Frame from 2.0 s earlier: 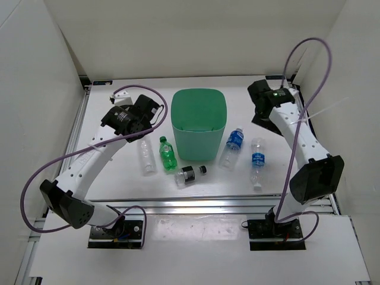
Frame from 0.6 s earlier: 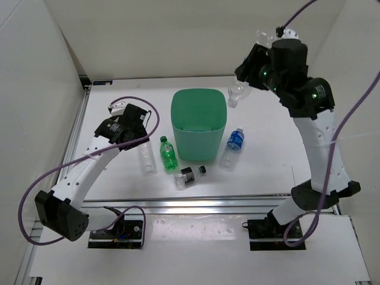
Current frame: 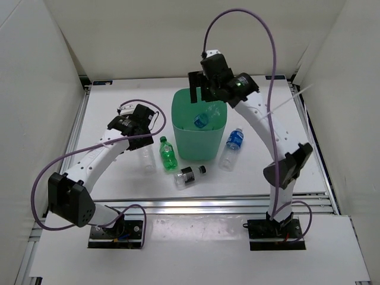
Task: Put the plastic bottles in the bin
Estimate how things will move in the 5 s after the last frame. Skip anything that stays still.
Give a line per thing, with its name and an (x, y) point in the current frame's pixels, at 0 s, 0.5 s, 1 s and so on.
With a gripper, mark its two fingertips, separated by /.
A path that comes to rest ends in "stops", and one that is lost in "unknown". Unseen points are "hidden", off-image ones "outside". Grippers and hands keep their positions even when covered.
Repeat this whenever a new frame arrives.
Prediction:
clear unlabelled bottle: (146, 154) (146, 154) (146, 154) (148, 120) (159, 93) (196, 102) (192, 116) (192, 116) (192, 116) (192, 116) (189, 116)
blue-label water bottle: (232, 149) (232, 149) (232, 149) (232, 149) (232, 149) (232, 149) (232, 149) (234, 150) (237, 121) (234, 58) (203, 105)
robot's left gripper: (123, 150)/(143, 144) (132, 147)/(150, 142) (137, 151)/(153, 146) (137, 151)/(147, 148) (156, 84)/(167, 77) (191, 94)/(203, 92) (163, 89)/(186, 83) (136, 146)/(157, 136) (131, 153)/(149, 140) (140, 147)/(157, 137) (145, 148)/(162, 139)
robot's right gripper: (194, 96)/(217, 93) (225, 81)/(253, 80) (220, 97)/(247, 94) (223, 98)/(250, 96) (225, 103)/(251, 100) (230, 105)/(257, 104) (244, 124)/(266, 132) (230, 145)/(248, 154) (237, 145)/(247, 151) (226, 64)/(238, 69) (215, 95)/(238, 98)

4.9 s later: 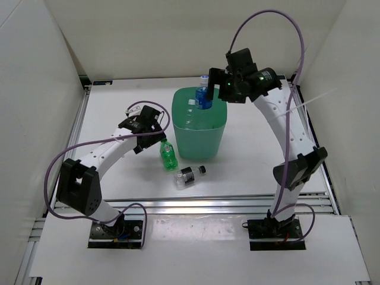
green bin: (199, 123) (199, 122) (199, 122) (199, 122) (199, 122) (199, 122) (199, 122) (196, 120) (193, 118) stops
clear unlabelled bottle: (190, 116) (186, 116) (186, 116) (185, 116) (185, 117) (184, 117) (183, 117) (181, 114) (179, 112) stops
green bottle: (168, 154) (166, 155) (161, 159) (165, 92) (198, 116) (198, 117) (197, 117) (194, 115) (192, 113) stops
blue-label water bottle: (202, 102) (205, 115) (211, 123) (211, 119) (212, 120) (211, 119) (210, 119) (208, 117) (206, 116) stops
robot's left gripper: (143, 148)/(160, 139) (153, 152)/(169, 145) (151, 155)/(163, 149) (149, 84)/(163, 75) (184, 96)/(205, 92) (136, 112)/(156, 98) (115, 141)/(133, 125) (112, 148)/(129, 132) (111, 153)/(128, 137) (112, 157)/(127, 139) (112, 159)/(127, 141)
robot's right gripper: (207, 97)/(229, 100) (233, 96)/(257, 100) (233, 102)/(257, 105) (233, 103)/(257, 107) (238, 104)/(261, 110) (242, 134)/(253, 153) (213, 153)/(223, 173) (200, 156)/(211, 175) (195, 160)/(206, 177) (191, 167)/(201, 181) (192, 173)/(196, 178)

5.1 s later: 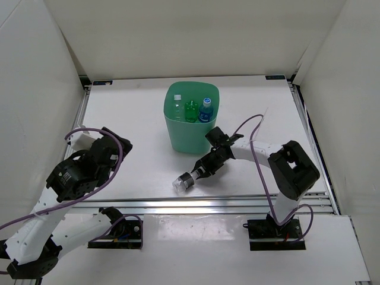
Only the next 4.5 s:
small black-label bottle: (188, 180) (194, 175) (200, 163) (195, 111) (196, 101) (191, 119) stops
robot's left gripper: (112, 159)/(127, 141) (113, 159)/(127, 142) (113, 159)/(129, 142) (117, 153)/(135, 137) (123, 146)/(142, 132) (120, 144)/(139, 131) (113, 144)/(132, 130) (99, 148)/(117, 135) (92, 164)/(106, 149) (77, 182)/(87, 163)
robot's right gripper: (193, 173)/(197, 178) (197, 172)/(202, 177) (207, 155)/(211, 161) (206, 104)/(210, 109) (198, 83)/(206, 87) (215, 72)/(232, 82) (234, 85)/(250, 96) (249, 99)/(268, 110) (260, 116)/(281, 128) (272, 133)/(292, 147)

